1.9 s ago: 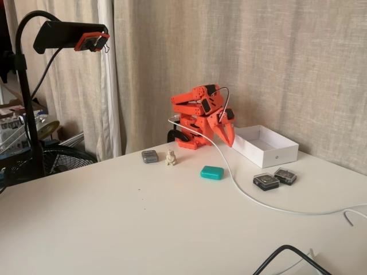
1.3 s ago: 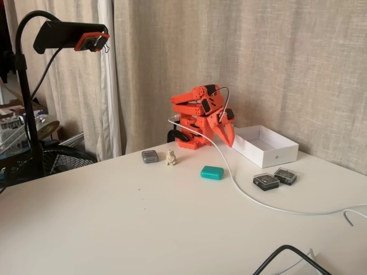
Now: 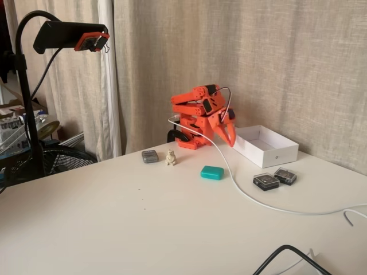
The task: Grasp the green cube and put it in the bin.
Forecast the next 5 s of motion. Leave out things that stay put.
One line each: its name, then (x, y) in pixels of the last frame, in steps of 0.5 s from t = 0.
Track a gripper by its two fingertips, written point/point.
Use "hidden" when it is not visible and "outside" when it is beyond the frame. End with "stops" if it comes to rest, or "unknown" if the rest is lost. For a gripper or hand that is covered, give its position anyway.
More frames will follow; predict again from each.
gripper: (233, 146)/(233, 146) (249, 124)/(252, 122) (256, 111)/(267, 100) (223, 145)/(223, 148) (209, 153)/(200, 163) (210, 160)/(203, 174) (212, 167)/(206, 182) (213, 168)/(208, 183) (213, 170)/(209, 182) (212, 170)/(209, 179) (212, 170)/(209, 179)

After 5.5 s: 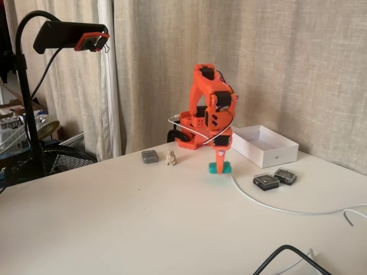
teal green rectangular case: (220, 168) (272, 131) (277, 122) (269, 127) (265, 132) (266, 138) (267, 144) (268, 148) stops
gripper: (220, 168)/(219, 175) (269, 135)/(280, 133) (270, 126)/(284, 124) (258, 132)/(271, 131) (261, 134)/(285, 131) (270, 136)/(292, 127) (247, 139)/(259, 132) (236, 140)/(243, 136) (231, 142)/(233, 141) (230, 147)/(230, 147) (230, 147)/(230, 147)

